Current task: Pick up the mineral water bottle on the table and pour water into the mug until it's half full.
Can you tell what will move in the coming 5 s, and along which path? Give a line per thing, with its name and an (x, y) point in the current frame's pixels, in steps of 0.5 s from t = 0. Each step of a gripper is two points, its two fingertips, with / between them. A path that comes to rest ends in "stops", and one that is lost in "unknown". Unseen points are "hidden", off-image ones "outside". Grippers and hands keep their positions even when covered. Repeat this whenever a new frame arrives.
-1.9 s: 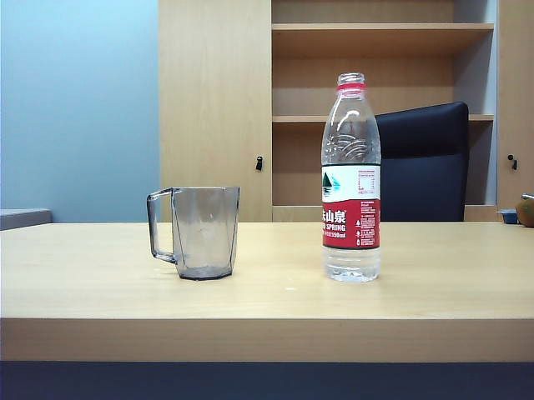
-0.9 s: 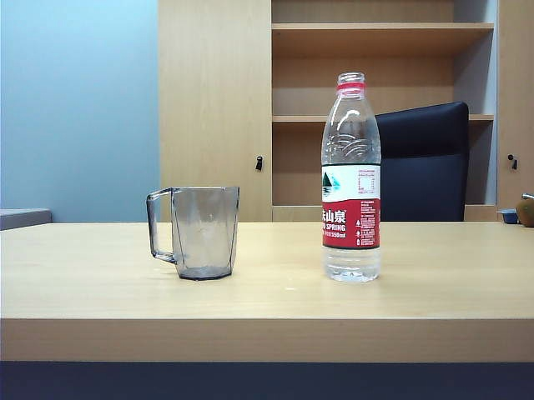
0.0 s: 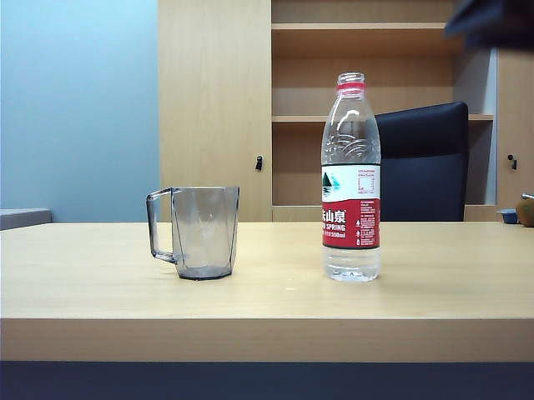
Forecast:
clear water bottle with red label: (351, 180) (351, 180) (351, 180) (344, 180) (331, 180) (317, 180) (303, 155) (312, 151) (318, 157) (322, 164) (326, 158)
robot's right gripper: (451, 35)/(471, 46) (441, 167)/(521, 178) (360, 216)/(429, 218) (306, 206)/(366, 210) (308, 212)/(346, 214) (316, 222)/(344, 203) (321, 182)/(332, 153) (331, 187)/(336, 156) (339, 187)/(343, 155) (349, 185)/(347, 152) (358, 178)/(352, 144)

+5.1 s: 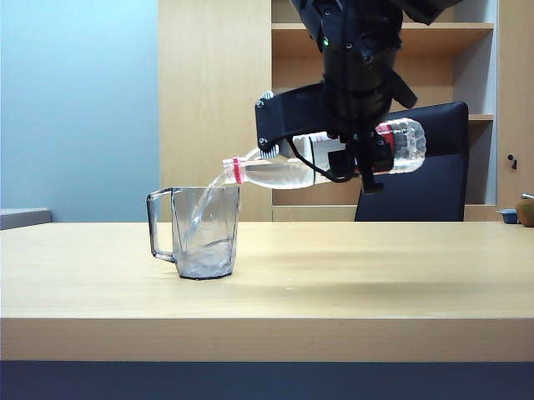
clear water bottle with red label: (326, 157) (324, 147) (319, 145) (313, 140) (320, 141) (318, 178) (322, 180) stops
robot's right gripper: (356, 176)/(351, 142) (354, 165)/(348, 132) (350, 164)/(345, 130) (327, 171)/(340, 139) (317, 165)/(348, 164) (295, 209)/(336, 211) (294, 195)/(351, 196) (400, 127)/(402, 127) (398, 16)/(398, 16) (350, 37)/(350, 37) (346, 122)/(346, 122)

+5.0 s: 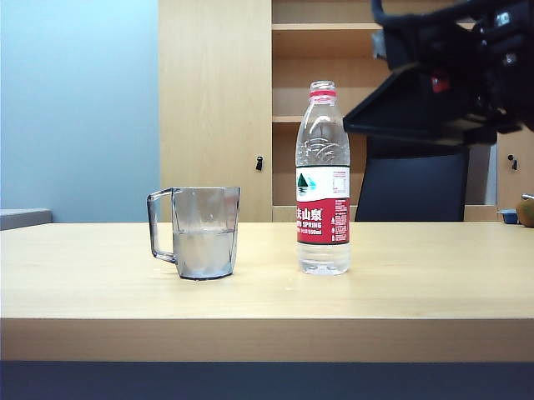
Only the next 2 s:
robot's right gripper: (346, 121)/(346, 121) (481, 60)/(482, 60) outside outside outside

